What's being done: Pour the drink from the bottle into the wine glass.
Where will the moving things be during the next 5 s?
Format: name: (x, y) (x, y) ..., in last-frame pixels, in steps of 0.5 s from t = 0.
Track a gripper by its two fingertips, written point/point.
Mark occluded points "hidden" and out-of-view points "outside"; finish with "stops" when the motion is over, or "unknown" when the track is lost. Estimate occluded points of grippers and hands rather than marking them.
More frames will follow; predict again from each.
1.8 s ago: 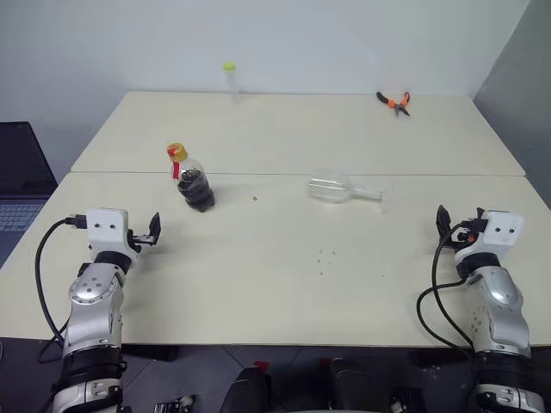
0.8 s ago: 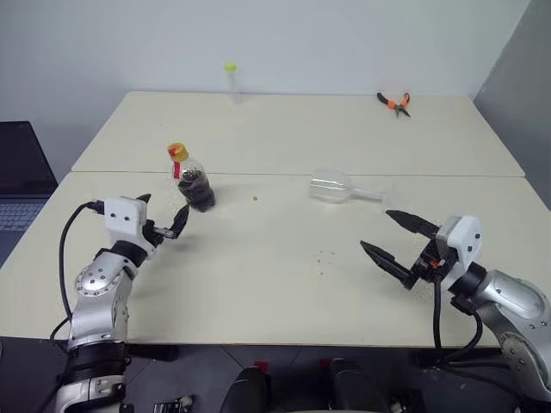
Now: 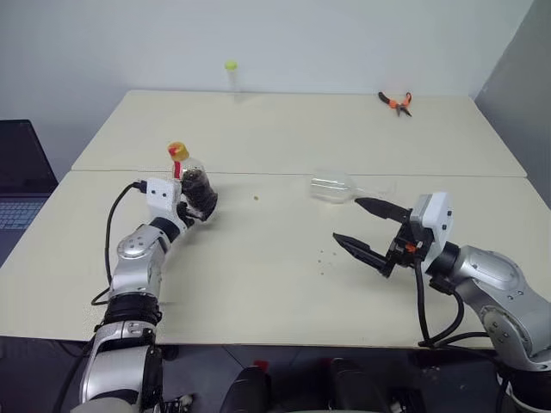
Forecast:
plastic drink bottle with red label: (192, 181) (196, 179) (254, 209) (300, 242) (309, 248) (310, 248) (310, 248) (309, 248) (308, 247) (309, 246) (311, 241)
yellow bottle cap: (177, 151) (182, 151) (250, 181) (303, 216) (314, 224) (316, 224) (316, 224) (314, 224) (313, 223) (315, 222) (319, 217)
left gripper: (183, 181)/(217, 194) (187, 176)/(216, 185) (244, 204)/(270, 218) (297, 236)/(314, 254) (307, 242)/(322, 261) (308, 243)/(323, 262) (308, 243)/(322, 262) (307, 243)/(321, 262) (307, 243)/(321, 262) (307, 242)/(321, 262) (308, 237)/(322, 257)
right gripper: (332, 233)/(354, 200) (326, 233)/(347, 199) (324, 237)/(345, 200) (316, 236)/(339, 202) (310, 232)/(329, 205) (311, 223)/(321, 209) (318, 222)/(325, 208) (314, 231)/(324, 208) (308, 231)/(317, 211) (308, 228)/(316, 208) (308, 219)/(322, 199)

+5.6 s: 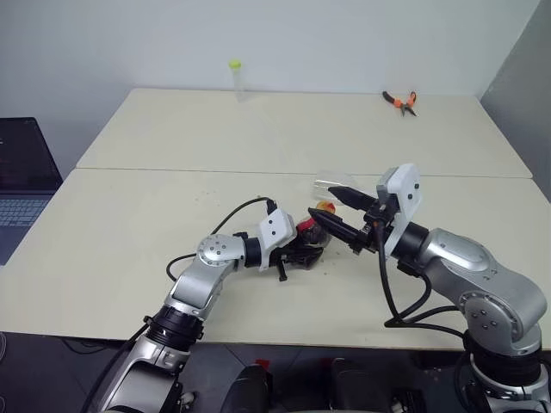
plastic drink bottle with red label: (314, 235) (315, 235) (317, 238) (318, 241) (320, 244) (323, 241) (323, 241) (323, 241) (322, 240) (295, 225) (234, 197)
yellow bottle cap: (325, 210) (326, 210) (328, 214) (329, 219) (331, 224) (335, 217) (336, 217) (338, 220) (342, 227) hidden hidden
left gripper: (310, 231)/(324, 250) (311, 231)/(325, 250) (312, 233)/(326, 252) (314, 235)/(328, 254) (315, 237)/(329, 256) (317, 235)/(331, 254) (317, 234)/(331, 254) (317, 234)/(331, 254) (317, 234)/(331, 253) (289, 220)/(305, 237) (224, 195)/(247, 207)
right gripper: (307, 208)/(328, 188) (311, 213)/(329, 195) (313, 214)/(329, 194) (314, 214)/(331, 190) (315, 213)/(333, 185) (313, 211)/(334, 186) (316, 212)/(338, 187) (323, 214)/(344, 192) (337, 219)/(357, 199) (332, 227)/(351, 206) (303, 231)/(320, 206)

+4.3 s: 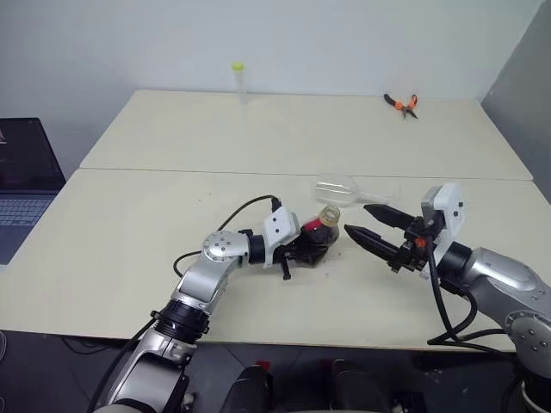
plastic drink bottle with red label: (319, 236) (258, 208) (197, 180) (180, 177) (180, 179) (180, 179) (180, 179) (177, 180) (173, 181) (168, 182) (168, 182)
clear wine glass: (351, 191) (351, 191) (351, 191) (351, 191) (351, 191) (351, 191) (351, 191) (331, 186) (297, 177) (263, 168) (278, 179)
left gripper: (314, 230)/(328, 249) (250, 205)/(270, 219) (186, 180)/(213, 189) (167, 187)/(203, 189) (207, 209)/(239, 219) (242, 208)/(268, 229) (257, 198)/(279, 226) (250, 201)/(272, 229) (235, 209)/(257, 235) (219, 218)/(241, 241) (226, 216)/(247, 240)
right gripper: (343, 225)/(363, 206) (315, 229)/(332, 206) (286, 233)/(301, 206) (289, 239)/(305, 211) (332, 224)/(354, 195) (355, 205)/(376, 181) (358, 196)/(369, 182) (338, 192)/(346, 185) (302, 190)/(311, 184) (266, 188)/(276, 184) (276, 200)/(289, 195)

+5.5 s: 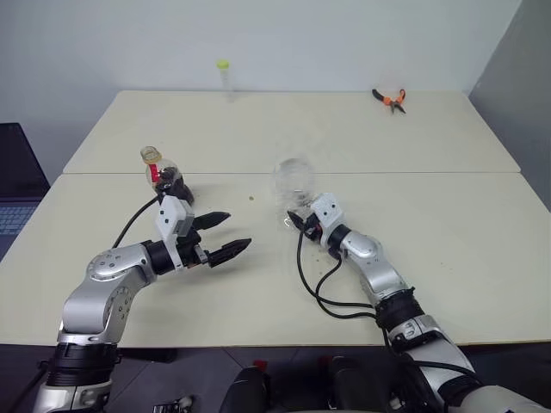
clear wine glass: (294, 190) (300, 181) (297, 177) (296, 177) (298, 178) (299, 178) stops
left gripper: (231, 214)/(252, 239) (230, 214)/(251, 239) (229, 214)/(250, 238) (222, 209)/(244, 233) (224, 202)/(246, 227) (224, 194)/(248, 220) (198, 201)/(229, 221) (155, 201)/(195, 212) (155, 187)/(195, 198) (159, 181)/(198, 189) (161, 177)/(195, 182)
right gripper: (287, 211)/(302, 204) (293, 216)/(307, 204) (292, 218)/(306, 206) (290, 218)/(307, 203) (298, 233)/(320, 208) (299, 240)/(323, 211) (298, 240)/(321, 206) (296, 237)/(318, 200) (293, 241)/(315, 202) (290, 239)/(311, 198) (285, 237)/(305, 194)

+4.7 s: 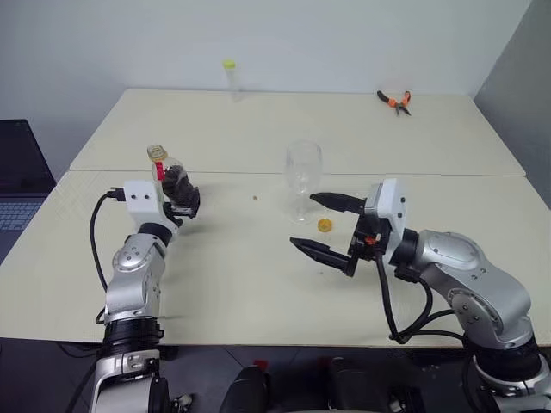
plastic drink bottle with red label: (173, 179) (173, 179) (179, 169) (217, 143) (260, 129) (273, 123) (271, 118) (272, 115) (272, 111) (267, 108) (264, 108)
left gripper: (160, 180)/(198, 187) (161, 175)/(194, 180) (167, 164)/(196, 169) (204, 139)/(227, 150) (249, 122)/(266, 139) (266, 113)/(276, 132) (270, 106)/(271, 127) (276, 102)/(271, 123) (275, 98)/(271, 118) (268, 95)/(265, 116) (265, 94)/(263, 115)
right gripper: (289, 238)/(309, 196) (283, 236)/(303, 193) (285, 233)/(306, 192) (294, 220)/(320, 185) (297, 194)/(329, 166) (294, 187)/(328, 161) stops

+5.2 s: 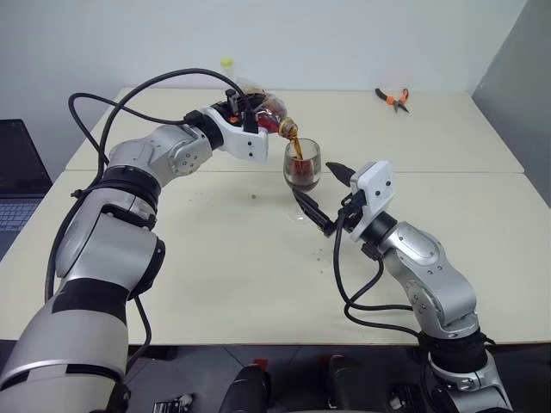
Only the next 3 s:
plastic drink bottle with red label: (263, 108) (263, 109) (233, 125) (196, 144) (173, 170) (172, 179) (170, 186)
left gripper: (265, 95)/(263, 115) (263, 95)/(262, 116) (230, 114)/(238, 130) (186, 139)/(206, 148) (159, 169)/(188, 172) (160, 182)/(196, 186) (158, 194)/(198, 197)
right gripper: (292, 189)/(325, 163) (292, 189)/(325, 163) (287, 205)/(316, 174) (280, 225)/(305, 187) (273, 237)/(293, 195) (268, 243)/(287, 200) (270, 249)/(288, 206)

